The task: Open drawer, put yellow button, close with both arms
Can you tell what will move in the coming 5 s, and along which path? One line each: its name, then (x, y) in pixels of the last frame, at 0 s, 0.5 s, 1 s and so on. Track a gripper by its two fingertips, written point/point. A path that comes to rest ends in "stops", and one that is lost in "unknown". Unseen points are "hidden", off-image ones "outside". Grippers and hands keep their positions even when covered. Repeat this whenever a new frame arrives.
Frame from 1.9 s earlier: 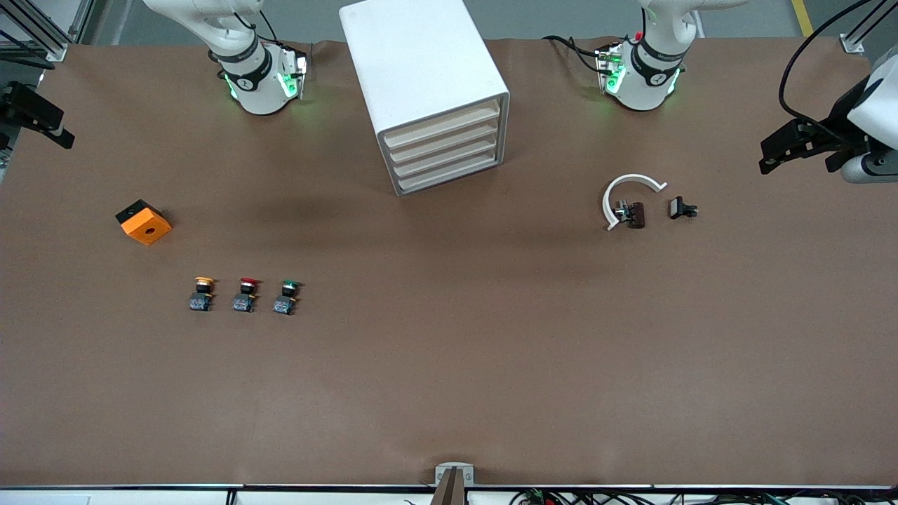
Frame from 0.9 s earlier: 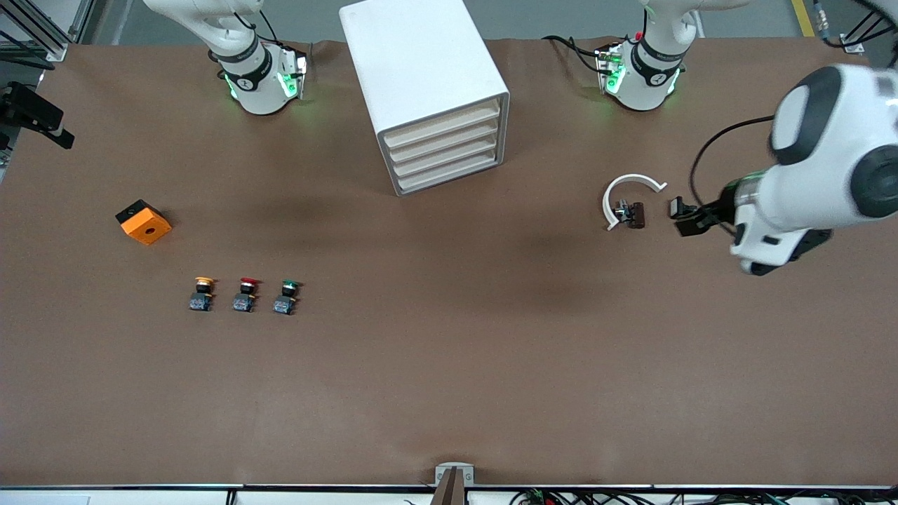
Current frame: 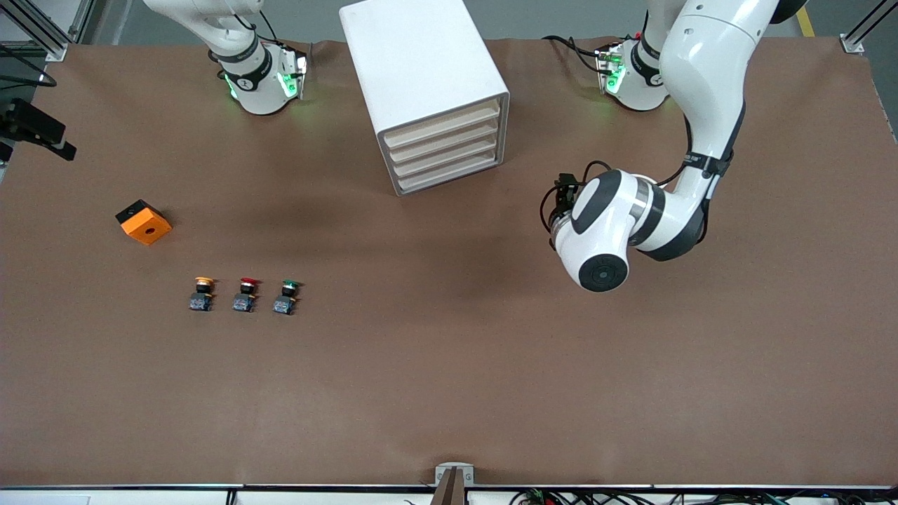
yellow push button: (202, 293) (202, 293) (202, 293) (202, 293) (202, 293) (202, 293) (202, 293) (202, 293) (202, 293) (201, 292) (178, 280)
white cabinet drawer: (431, 83) (431, 83) (431, 83) (431, 83) (431, 83) (431, 83) (434, 93) (443, 116) (451, 134) (456, 149) (457, 154)
robot's left gripper: (552, 219)/(558, 181) (511, 193)/(510, 158) (485, 179)/(479, 148) (474, 153)/(470, 127) (460, 134)/(458, 116) (449, 119)/(447, 109) (448, 116)/(448, 114) (462, 140)/(461, 138) (473, 166)/(473, 163) (487, 194)/(485, 178) (517, 226)/(519, 189)
robot's right gripper: (13, 156)/(72, 156) (28, 184)/(84, 185) (53, 215)/(106, 216) (57, 220)/(108, 222) (94, 259)/(138, 263) (139, 282)/(177, 286) (168, 293)/(203, 300) (179, 298)/(213, 304) (182, 300)/(213, 307) (192, 303)/(207, 306) (167, 291)/(183, 295)

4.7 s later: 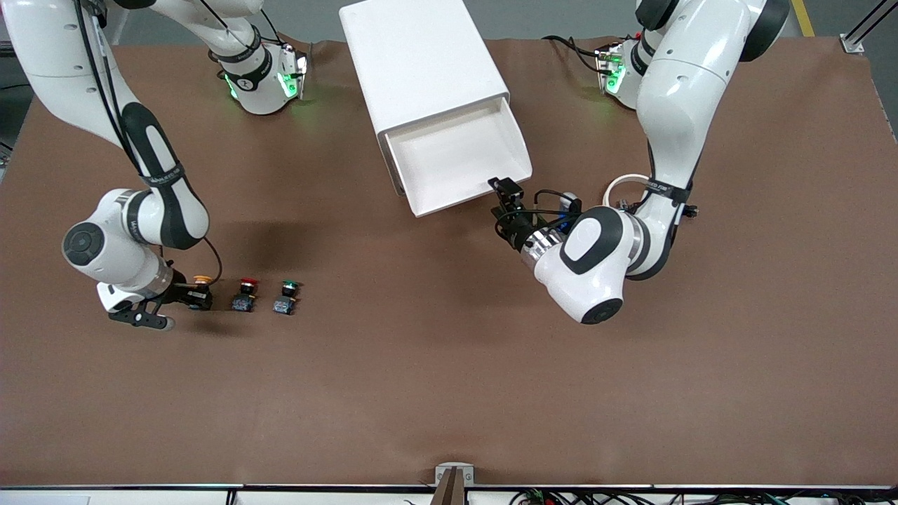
yellow push button: (201, 292) (184, 272) (261, 232) (366, 181) (438, 152) (474, 154) (489, 153) stops
robot's left gripper: (493, 204)/(490, 179) (533, 239)/(540, 199) (599, 265)/(626, 226) (682, 263)/(725, 234) (705, 255)/(755, 232) (723, 254)/(777, 240) (725, 248)/(778, 239) (710, 245)/(763, 238) (703, 251)/(755, 244) (684, 252)/(736, 247) (625, 257)/(674, 258)
robot's right gripper: (190, 302)/(205, 305) (163, 282)/(180, 288) (254, 238)/(269, 250) (350, 193)/(363, 209) (428, 148)/(439, 164) (458, 157)/(465, 174) (473, 155)/(479, 171) (474, 153)/(479, 170) (473, 157)/(477, 174) (449, 146)/(467, 183) (378, 177)/(413, 210)

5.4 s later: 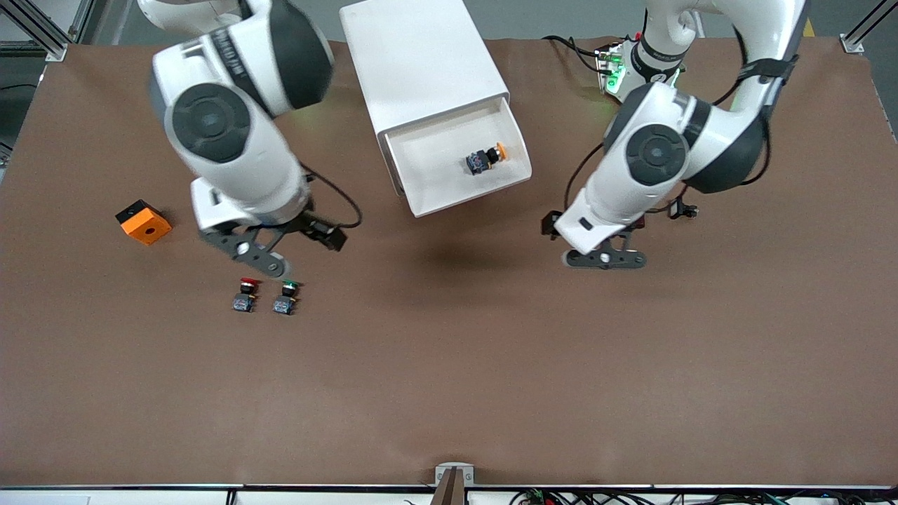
white cabinet drawer: (457, 154) (452, 141) (447, 128) (442, 114) (438, 101) (433, 88) stops
robot's left gripper: (555, 235)/(600, 236) (499, 219)/(542, 216) (472, 204)/(513, 200) (438, 169)/(477, 166) (422, 145)/(460, 141) (421, 144)/(459, 137) (434, 180)/(472, 169) (493, 238)/(530, 220) (571, 281)/(607, 258) (654, 295)/(697, 278) (719, 271)/(772, 257)
robot's right gripper: (286, 219)/(331, 243) (169, 262)/(222, 270) (77, 253)/(132, 253) (70, 241)/(124, 242) (69, 237)/(123, 238) (58, 232)/(114, 233) (20, 206)/(81, 208) (3, 198)/(67, 198) (8, 181)/(70, 180) (13, 158)/(74, 157) (10, 160)/(71, 159)

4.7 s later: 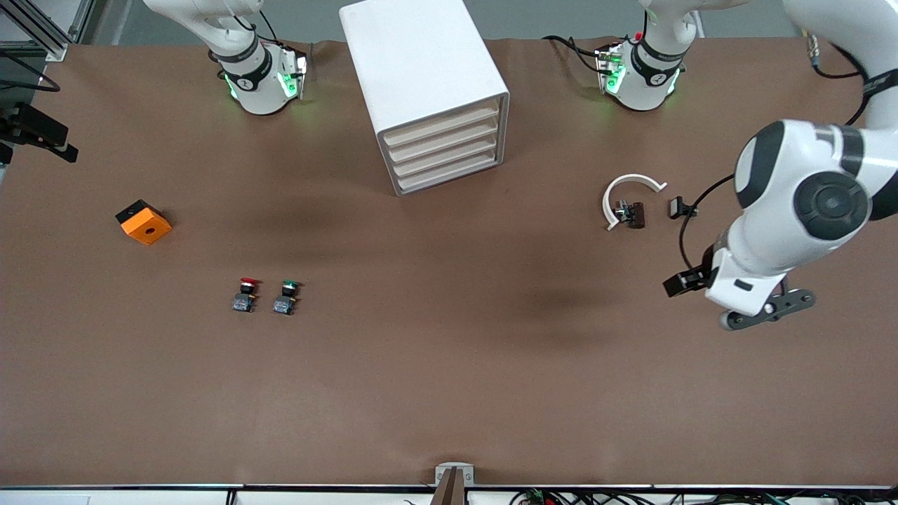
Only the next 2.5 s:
robot's left gripper: (673, 290)/(719, 274) (738, 257)/(793, 245) (766, 192)/(829, 187) (763, 152)/(827, 147) stops
robot's right gripper: (13, 158)/(74, 157) (9, 159)/(71, 158) outside/(60, 152) (1, 147)/(63, 147) stops

